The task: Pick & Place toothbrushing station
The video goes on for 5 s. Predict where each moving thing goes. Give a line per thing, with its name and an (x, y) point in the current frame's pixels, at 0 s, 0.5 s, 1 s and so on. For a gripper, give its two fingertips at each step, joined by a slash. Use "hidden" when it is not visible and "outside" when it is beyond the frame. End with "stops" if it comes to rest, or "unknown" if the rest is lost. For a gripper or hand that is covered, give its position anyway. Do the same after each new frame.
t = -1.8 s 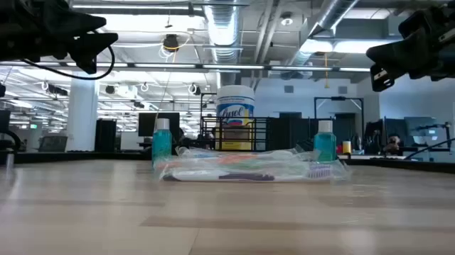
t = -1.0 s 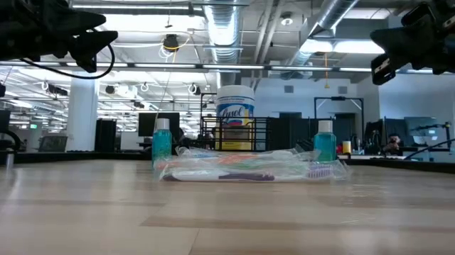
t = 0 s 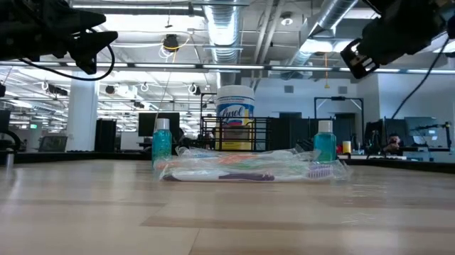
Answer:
wrapped purple toothbrush: (249, 174) (249, 174) (249, 174) (249, 174) (248, 174) (246, 174) (241, 166) (233, 140) (245, 118) (257, 102) (262, 90)
robot's left gripper: (117, 35)/(106, 20) (117, 35)/(106, 20) (117, 35)/(106, 21) (120, 41)/(109, 28) (121, 42)/(110, 28) (121, 43)/(111, 29) (121, 42)/(111, 28) (116, 26)/(102, 6) outside outside (238, 25)/outside
robot's right gripper: (360, 49)/(360, 49) (368, 106)/(368, 106) (353, 158)/(353, 158) (358, 153)/(346, 154) (344, 174)/(334, 173) (340, 176)/(336, 176) (333, 160)/(333, 160) (312, 106)/(312, 106) (293, 59)/(293, 59) (289, 41)/(289, 41) (287, 27)/(287, 27)

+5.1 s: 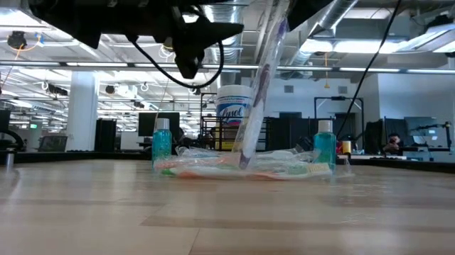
wrapped purple toothbrush: (261, 91) (264, 91) (277, 93) (271, 89) (249, 75) (227, 62) (226, 58) (225, 54) (225, 54) (216, 63) (213, 72)
robot's left gripper: (243, 30)/(240, 1) (258, 57)/(260, 34) (279, 64)/(283, 40) (280, 53)/(281, 44) (281, 46)/(281, 46) (257, 20)/(257, 20) (245, 19)/(245, 19) (239, 27)/(239, 27) (236, 28)/(236, 28) (227, 40)/(227, 40) (217, 47)/(217, 47)
robot's right gripper: (287, 27)/(287, 27) (285, 26)/(285, 26) (286, 26)/(286, 26) (285, 27)/(285, 27) (286, 27)/(286, 27) (289, 15)/(289, 15) (298, 0)/(292, 6) outside/(304, 4) outside (322, 17)/(315, 20) (312, 23)/(306, 25)

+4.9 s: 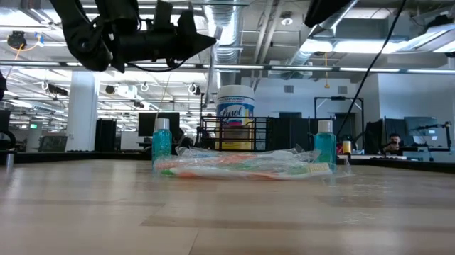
wrapped purple toothbrush: (212, 68) (217, 87) (218, 98) (216, 103) (216, 109) (218, 114) (219, 118) stops
robot's left gripper: (216, 42)/(216, 42) (219, 63)/(219, 63) (220, 73)/(220, 73) (217, 78)/(217, 78) (222, 88)/(222, 88) (224, 96)/(225, 96) (224, 96)/(226, 96) (222, 96)/(227, 94) (212, 75)/(216, 71) (206, 57)/(208, 52) (203, 45)/(202, 39)
robot's right gripper: (313, 21)/(308, 24) (311, 24)/(306, 27) (309, 27)/(304, 29) (309, 26)/(304, 29) (308, 25)/(303, 28) (309, 25)/(304, 28) (309, 25)/(304, 28) (308, 25)/(303, 27) (307, 24)/(303, 27) (298, 26)/(294, 29) (303, 102)/(299, 100)

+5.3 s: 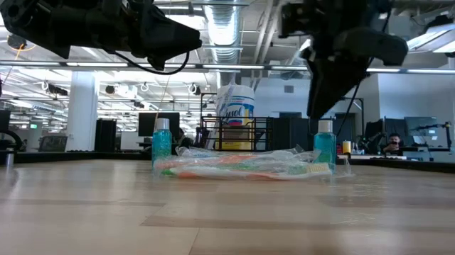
wrapped orange toothbrush: (255, 172) (255, 172) (255, 172) (255, 172) (255, 172) (255, 172) (255, 172) (255, 172) (255, 172) (261, 172) (264, 171)
robot's right gripper: (314, 119)/(311, 117) (326, 133)/(323, 132) (321, 141)/(319, 140) (311, 158)/(309, 156) (312, 157)/(312, 157) (303, 120)/(303, 120) (301, 99)/(301, 99) (319, 135)/(315, 133) (320, 147)/(311, 141) (329, 178)/(319, 169) (326, 170)/(323, 169)

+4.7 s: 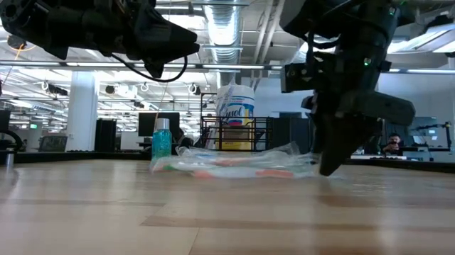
wrapped orange toothbrush: (266, 172) (263, 170) (255, 149) (247, 129) (247, 124) (248, 122) (239, 103) (234, 98) (234, 109) (230, 111) (228, 96)
wrapped green toothbrush: (259, 165) (262, 165) (263, 158) (261, 151) (262, 149) (263, 147) (259, 138) (257, 133) (256, 133) (255, 136) (259, 160)
wrapped orange toothbrush: (227, 162) (227, 162) (225, 161) (221, 159) (219, 159) (218, 159) (213, 159) (210, 160) (209, 160) (206, 161) (205, 164)
robot's left gripper: (199, 47)/(196, 38) (199, 47)/(196, 38) (199, 47)/(196, 38) (201, 61)/(200, 48) (260, 85)/(261, 70) (263, 103)/(267, 89) (258, 110)/(262, 96) (261, 104)/(265, 88) (278, 114)/(282, 99) (276, 112)/(276, 111) (275, 99)/(275, 98)
robot's right gripper: (324, 173)/(317, 168) (326, 170)/(326, 170) (320, 145)/(320, 145) (309, 121)/(309, 121) (314, 121)/(314, 121) (311, 118)/(311, 118) (297, 96)/(297, 96) (296, 96)/(296, 96) (294, 95)/(294, 95) (297, 95)/(295, 94) (304, 98)/(295, 93)

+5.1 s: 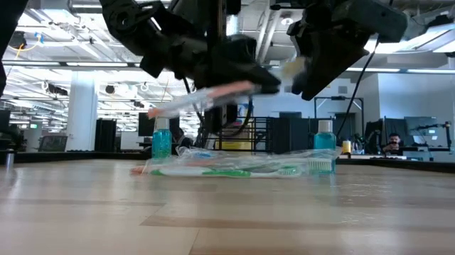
wrapped orange toothbrush: (227, 93) (216, 57) (210, 50) (204, 47) (201, 53) (206, 63) (211, 74) (214, 83) (216, 89) (216, 95) (215, 98)
robot's left gripper: (276, 86)/(277, 84) (254, 50)/(254, 49) (229, 28)/(230, 28) (224, 34)/(224, 33) (216, 41)/(216, 40) (219, 47)/(219, 47) (219, 60)/(219, 59) (224, 61)/(224, 61) (227, 68)/(227, 68) (228, 76)/(228, 76) (226, 80)/(226, 80)
robot's right gripper: (305, 98)/(295, 93) (312, 101)/(305, 96) (303, 98)/(298, 95) (298, 102)/(294, 99) (287, 116)/(286, 112) (284, 115)/(283, 112) (281, 117)/(280, 113) stops

